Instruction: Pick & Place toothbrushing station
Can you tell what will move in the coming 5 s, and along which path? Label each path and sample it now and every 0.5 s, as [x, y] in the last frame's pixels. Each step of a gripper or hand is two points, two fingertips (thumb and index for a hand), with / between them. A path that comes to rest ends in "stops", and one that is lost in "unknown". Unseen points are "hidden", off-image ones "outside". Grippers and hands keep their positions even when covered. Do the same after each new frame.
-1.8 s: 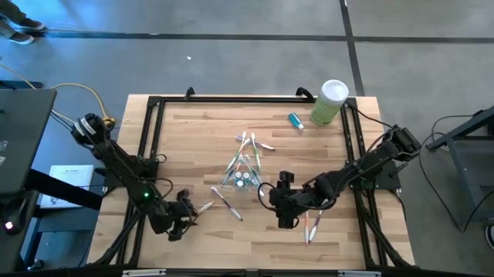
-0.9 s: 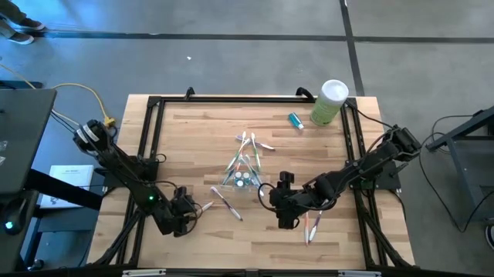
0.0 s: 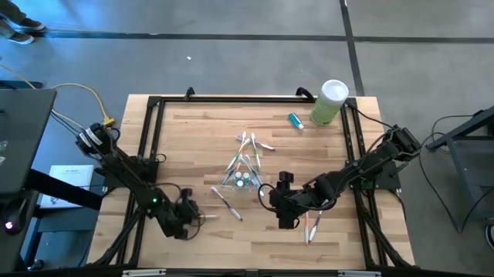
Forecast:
pink and white toothbrush: [197, 216] [209, 235] [220, 237] [229, 236] [234, 233] [237, 231] [239, 231] [238, 222] [249, 210] [262, 198] [278, 183]
robot's left gripper: [199, 217]/[198, 217] [213, 238]/[213, 238] [225, 241]/[224, 241] [235, 243]/[235, 243] [238, 239]/[238, 239] [241, 237]/[240, 237] [242, 234]/[242, 234] [242, 234]/[240, 233] [238, 236]/[236, 236] [235, 228]/[232, 230] [234, 222]/[229, 227]
robot's right gripper: [269, 208]/[269, 195] [259, 208]/[261, 195] [240, 218]/[239, 204] [233, 223]/[230, 210] [233, 224]/[230, 212] [234, 225]/[231, 215] [233, 222]/[231, 216] [231, 218]/[231, 217] [234, 215]/[234, 215] [251, 203]/[251, 203] [268, 183]/[268, 182]

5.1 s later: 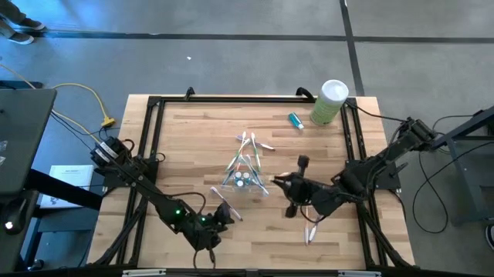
pink and white toothbrush: [281, 179] [279, 172] [270, 176] [262, 179] [254, 182] stops
robot's left gripper: [235, 222]/[228, 228] [229, 216]/[223, 227] [229, 197]/[226, 211] [230, 200]/[226, 212] [224, 212]/[219, 223] [224, 205]/[221, 217] [211, 196]/[210, 208] [211, 183]/[211, 195] [215, 184]/[215, 196] [215, 188]/[215, 195] [209, 203]/[209, 203]
robot's right gripper: [271, 179]/[271, 179] [268, 169]/[268, 168] [262, 174]/[262, 174] [257, 172]/[257, 172] [257, 176]/[258, 169] [261, 181]/[263, 167] [265, 192]/[265, 178] stops

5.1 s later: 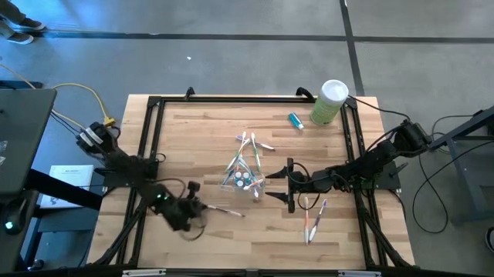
purple and white toothbrush: [223, 210] [227, 213] [221, 209] [216, 204] [214, 198] [220, 206] [231, 225] [250, 225] [257, 217] [263, 214] [265, 210]
robot's left gripper: [207, 206]/[207, 206] [210, 207]/[210, 208] [206, 199]/[206, 199] [194, 195]/[194, 195] [193, 179]/[193, 179] [196, 203]/[196, 203] [215, 218]/[215, 218] [239, 219]/[239, 219] [248, 214]/[248, 214] [253, 210]/[253, 210] [254, 208]/[254, 208]
robot's right gripper: [265, 193]/[265, 178] [265, 193]/[265, 178] [265, 193]/[265, 179] [265, 193]/[266, 179] [265, 193]/[266, 179] [266, 195]/[265, 181] [277, 218]/[269, 206] [266, 222]/[261, 208] [264, 217]/[261, 203] [261, 217]/[258, 203] [259, 213]/[258, 206]

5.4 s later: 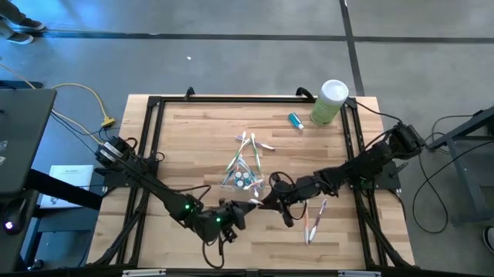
purple and white toothbrush: [266, 207] [266, 207] [266, 191] [261, 179] [259, 177] [258, 176] [258, 175] [258, 174] [257, 172] stops
robot's left gripper: [256, 204]/[256, 204] [254, 217]/[254, 217] [247, 204]/[247, 204] [238, 187]/[238, 187] [237, 179]/[237, 179] [238, 178]/[238, 178] [241, 181]/[242, 183] [245, 187]/[248, 193] [235, 176]/[238, 184] [223, 176]/[223, 185] [221, 185]/[220, 194]
robot's right gripper: [258, 209]/[258, 207] [259, 209]/[258, 208] [256, 192]/[256, 190] [254, 177]/[254, 175] [254, 174]/[254, 173] [254, 172]/[254, 171] [254, 173]/[254, 171] [253, 170]/[253, 168] [251, 168]/[251, 167] stops

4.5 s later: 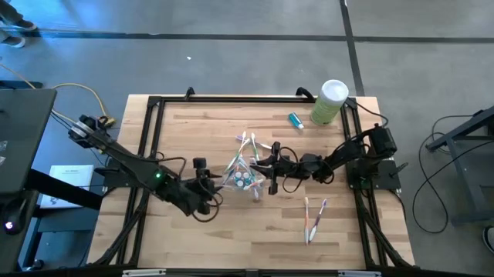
purple and white toothbrush: [255, 169] [255, 169] [251, 171] [248, 170] [246, 169] [243, 168] [239, 167] stops
robot's left gripper: [223, 176]/[223, 185] [221, 185]/[220, 194] [223, 186]/[220, 195] [222, 188]/[220, 196] [222, 188]/[220, 196] [224, 192]/[221, 200] [222, 197]/[220, 205] stops
robot's right gripper: [250, 166]/[250, 165] [250, 166]/[251, 165] [249, 171]/[249, 169] [249, 169]/[249, 168] [249, 172]/[250, 170] [250, 174]/[251, 166] [255, 178]/[255, 166] [264, 175]/[265, 164] [289, 194]/[289, 186] [305, 222]/[308, 217] [304, 203]/[310, 198]

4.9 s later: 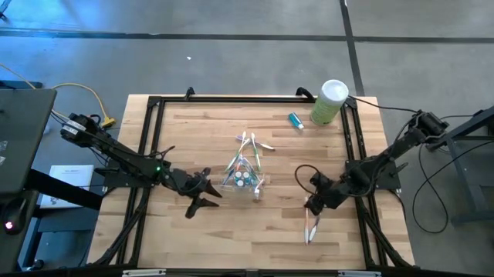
orange and white toothbrush: [306, 222] [306, 222] [306, 222] [312, 218] [305, 213] [286, 210] [274, 211] [271, 210] [267, 207] stops
purple and white toothbrush: [317, 221] [317, 221] [317, 221] hidden hidden [330, 200] stops
hand on the left: outside outside outside outside [46, 5]/[49, 9] [52, 2]/[54, 5] outside outside outside outside [194, 4]/[197, 9]
hand on the right: outside outside outside [45, 14]/[49, 19] [55, 7]/[60, 13] [66, 5]/[70, 10] [92, 21]/[96, 26] [98, 33]/[102, 39] [109, 34]/[113, 40] [130, 32]/[134, 38] outside
robot's left gripper: [222, 198]/[219, 206] [220, 201]/[218, 209] [220, 202]/[217, 210] [220, 202]/[217, 210] [221, 202]/[218, 210] [222, 202]/[220, 210] [226, 208]/[222, 217] [241, 202]/[239, 212] [255, 199]/[254, 208] [260, 195]/[259, 205] [263, 196]/[262, 206]
robot's right gripper: [305, 207]/[310, 202] [306, 207]/[312, 202] [302, 207]/[308, 201] [305, 200]/[306, 200] [293, 200]/[293, 199] [272, 207]/[272, 207] [264, 208]/[264, 208] [260, 206]/[260, 206] [256, 203]/[256, 203] stops

